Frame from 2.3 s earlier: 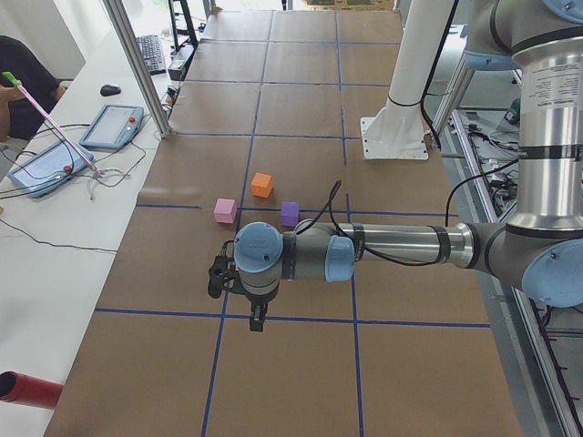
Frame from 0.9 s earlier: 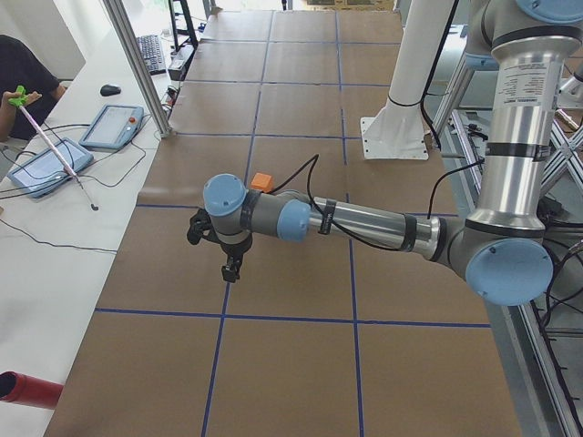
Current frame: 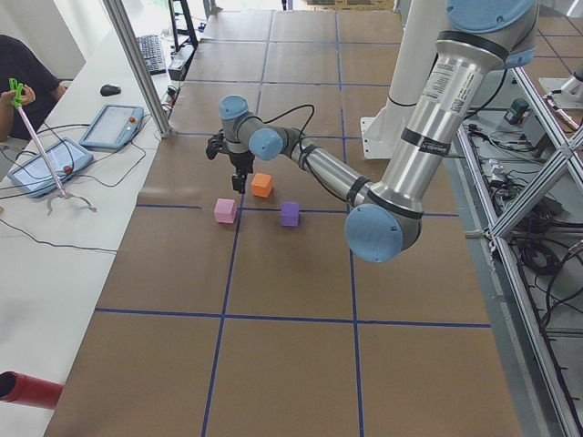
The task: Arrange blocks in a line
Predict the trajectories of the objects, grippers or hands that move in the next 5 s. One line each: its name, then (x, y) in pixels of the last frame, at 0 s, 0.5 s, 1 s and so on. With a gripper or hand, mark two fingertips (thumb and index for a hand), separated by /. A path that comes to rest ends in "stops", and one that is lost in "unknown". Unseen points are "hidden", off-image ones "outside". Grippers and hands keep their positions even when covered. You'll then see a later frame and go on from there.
orange cube: (261, 185) (261, 185) (261, 185) (261, 185) (261, 185) (261, 185) (261, 186) (260, 183) (258, 181) (256, 190) (254, 198)
reacher tool with green handle: (43, 150) (48, 150) (53, 150) (53, 151) (55, 149) (60, 141) (57, 141) (49, 148) (43, 153) (49, 152) (55, 151)
robot's left gripper: (242, 194)/(250, 175) (253, 185)/(261, 167) (256, 190)/(264, 172) (260, 191)/(268, 174) (260, 193)/(267, 176) (260, 194)/(267, 177) (259, 196)/(266, 179) (261, 195)/(267, 181) (257, 186)/(261, 175) (249, 190)/(253, 178) (256, 209)/(259, 196)

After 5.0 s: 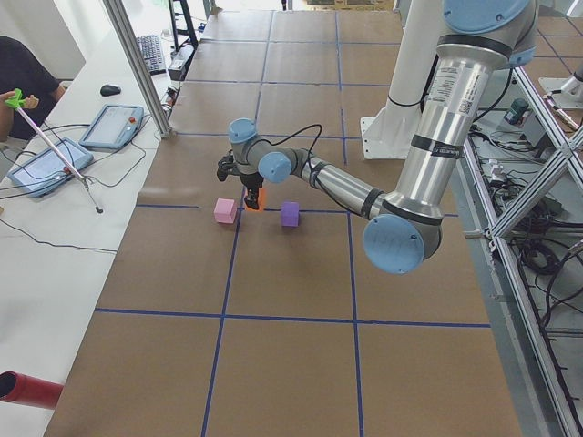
orange cube: (254, 198) (254, 206) (253, 212) stops
person's hand: (19, 94)/(36, 102) (19, 94)/(34, 100) (19, 95)/(33, 100) (19, 95)/(33, 100) (19, 94)/(33, 100) (18, 92)/(34, 99) (16, 89)/(33, 95) (15, 89)/(31, 95) (14, 91)/(27, 96) (13, 92)/(25, 97) (12, 91)/(23, 97)
robot's left gripper: (256, 209)/(260, 197) (257, 218)/(260, 205) (254, 221)/(257, 208) (254, 223)/(257, 210) (255, 223)/(258, 210) (256, 222)/(259, 209) (257, 222)/(260, 210) (256, 223)/(260, 207) (256, 223)/(261, 203) (259, 216)/(262, 196) (261, 212)/(264, 192)

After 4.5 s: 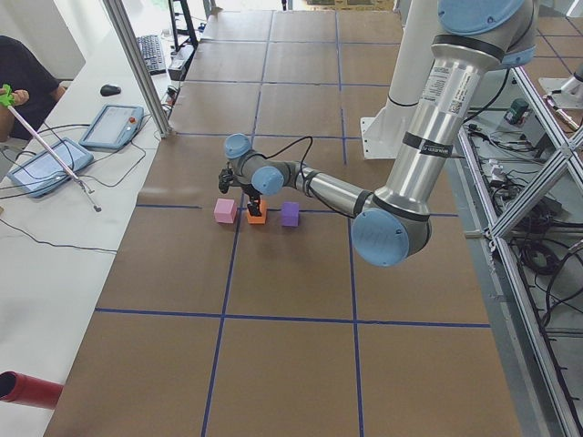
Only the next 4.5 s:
reacher tool with green handle: (50, 149) (50, 149) (49, 149) (49, 148) (49, 148) (51, 150) (59, 149) (67, 149) (74, 151) (76, 151)
person's hand: (13, 92)/(25, 97) (12, 91)/(23, 97) (11, 91)/(21, 97) (11, 90)/(20, 96) (11, 90)/(19, 96) (11, 92)/(20, 98) (18, 93)/(27, 102) (28, 95)/(36, 107) (41, 99)/(48, 113) (43, 100)/(49, 114)
robot's left gripper: (259, 216)/(262, 196) (262, 213)/(265, 192) (248, 203)/(252, 182) (231, 226)/(240, 203) (223, 273)/(234, 245) (244, 305)/(252, 274) (248, 316)/(256, 284) (250, 321)/(256, 288) (250, 325)/(256, 291) (254, 330)/(258, 295)

